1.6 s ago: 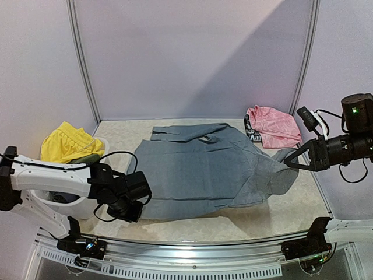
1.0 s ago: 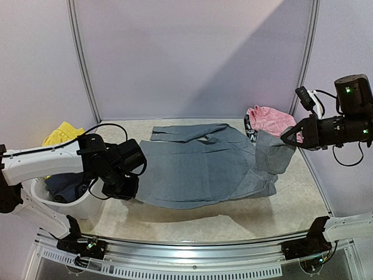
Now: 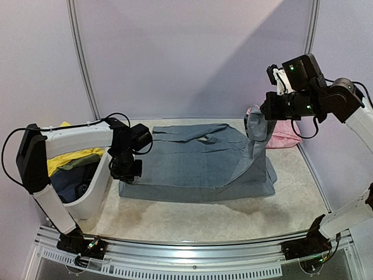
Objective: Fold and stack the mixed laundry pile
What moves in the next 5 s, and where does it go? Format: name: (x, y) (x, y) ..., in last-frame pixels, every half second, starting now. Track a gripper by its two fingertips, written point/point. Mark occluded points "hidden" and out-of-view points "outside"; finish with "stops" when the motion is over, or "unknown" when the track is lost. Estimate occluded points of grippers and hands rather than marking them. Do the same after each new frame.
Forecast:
robot's left gripper: (130, 183)/(130, 183) (131, 181)/(131, 181) (123, 179)/(137, 176) (133, 170)/(146, 169) (173, 158)/(184, 156) (200, 155)/(209, 155) (195, 154)/(202, 158) (198, 148)/(202, 153) (202, 148)/(202, 148) (197, 139)/(197, 139) (195, 135)/(195, 135)
robot's right gripper: (261, 109)/(261, 109) (249, 110)/(250, 110) (246, 112)/(247, 112) (231, 123)/(232, 123) (224, 150)/(225, 150) (220, 145)/(220, 145) (216, 141)/(216, 141) (215, 142)/(215, 142) (212, 138)/(219, 144) (237, 149)/(249, 154) (238, 167)/(245, 170)

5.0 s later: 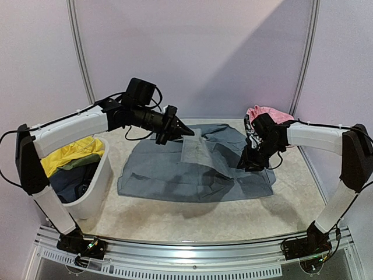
grey long-sleeved shirt: (197, 165) (197, 165) (197, 165) (197, 165) (197, 165) (197, 165) (197, 165) (197, 165) (198, 168) (203, 179) (206, 184)
robot's left gripper: (194, 135)/(194, 135) (164, 150)/(164, 150) (154, 163)/(154, 163) (150, 173)/(150, 173) (150, 164)/(150, 164) (137, 167)/(145, 170) (126, 160)/(148, 161) (153, 178)/(169, 181) (155, 188)/(170, 191) (161, 212)/(176, 218) (151, 195)/(171, 205)
robot's right gripper: (238, 167)/(245, 170) (235, 156)/(242, 159) (232, 154)/(239, 158) (226, 162)/(232, 165) (225, 163)/(232, 167) (226, 171)/(232, 174) (226, 170)/(232, 173) (225, 178)/(231, 181) (227, 181)/(233, 183) (240, 194)/(246, 196) (245, 188)/(253, 189)

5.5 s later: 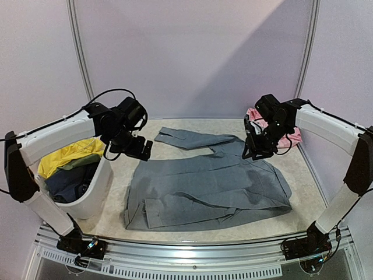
robot's left gripper: (127, 152)/(150, 157) (136, 151)/(151, 154) (137, 156)/(147, 158) (138, 159)/(145, 161) (142, 160)/(144, 160) (143, 160)/(143, 160) (143, 156)/(143, 156) (143, 157)/(143, 157) (143, 158)/(143, 158) (143, 158)/(143, 158) (141, 150)/(141, 150)
robot's right gripper: (243, 158)/(252, 159) (247, 162)/(257, 163) (251, 164)/(261, 165) (251, 164)/(261, 165) (250, 163)/(260, 163) (239, 149)/(250, 150) (234, 135)/(246, 136) (232, 135)/(243, 133) (229, 136)/(236, 135) (233, 136)/(233, 136) (234, 124)/(234, 124)

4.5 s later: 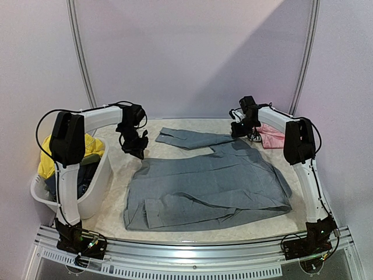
grey long-sleeved shirt: (206, 184) (206, 181) (206, 180) (206, 181) (207, 183) (207, 186) (207, 192) stops
robot's left gripper: (143, 158)/(143, 158) (141, 149)/(141, 149) (138, 153)/(138, 153) (137, 155)/(137, 155) (136, 161)/(136, 161) (138, 168)/(138, 168) (136, 180)/(136, 180) (137, 191)/(137, 191) (130, 192)/(142, 195) (132, 176)/(149, 179) (143, 193)/(158, 195)
robot's right gripper: (233, 136)/(233, 136) (234, 123)/(234, 123) (238, 123)/(238, 123) (243, 125)/(243, 125) (249, 134)/(249, 134) (254, 141)/(254, 141) (259, 158)/(259, 157) (260, 176)/(260, 176) (258, 179)/(263, 180) (249, 143)/(258, 144) (229, 141)/(237, 144)

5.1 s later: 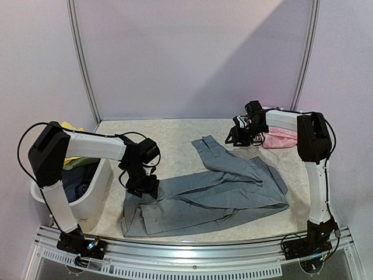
robot's left gripper: (143, 197)/(157, 198) (145, 191)/(158, 192) (146, 187)/(158, 187) (145, 185)/(157, 186) (141, 173)/(154, 174) (130, 178)/(144, 178) (141, 180)/(155, 180) (140, 180)/(153, 180) (136, 181)/(150, 181) (136, 182)/(149, 181) (126, 179)/(140, 179)
robot's right gripper: (226, 142)/(234, 145) (222, 145)/(227, 148) (222, 149)/(223, 150) (222, 144)/(222, 144) (196, 150)/(196, 150) (183, 185)/(184, 184) (187, 203)/(193, 202) (199, 173)/(208, 176) (196, 177)/(205, 181) (187, 183)/(193, 187) (158, 183)/(163, 187)

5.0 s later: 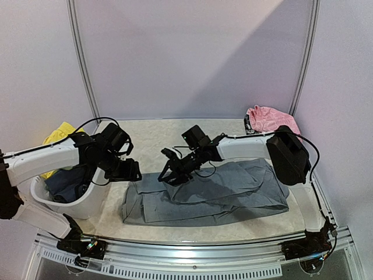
grey long-sleeved shirt: (206, 195) (206, 195) (206, 195) (206, 195) (206, 195) (206, 195) (206, 195) (206, 195) (205, 194) (194, 192) (176, 188)
robot's left gripper: (128, 179)/(141, 179) (121, 189)/(135, 188) (130, 189)/(143, 190) (167, 180)/(181, 186) (167, 186)/(173, 189) (166, 174)/(166, 174) (149, 179)/(150, 179) (136, 170)/(153, 177) (160, 182)/(173, 190) (151, 191)/(163, 197) (144, 200)/(157, 203)
robot's right gripper: (159, 181)/(165, 185) (152, 177)/(160, 182) (157, 154)/(169, 156) (222, 166)/(236, 167) (227, 167)/(242, 169) (226, 165)/(241, 166) (225, 168)/(239, 170) (230, 177)/(244, 178) (240, 193)/(253, 193) (227, 188)/(239, 188) (202, 161)/(213, 163)

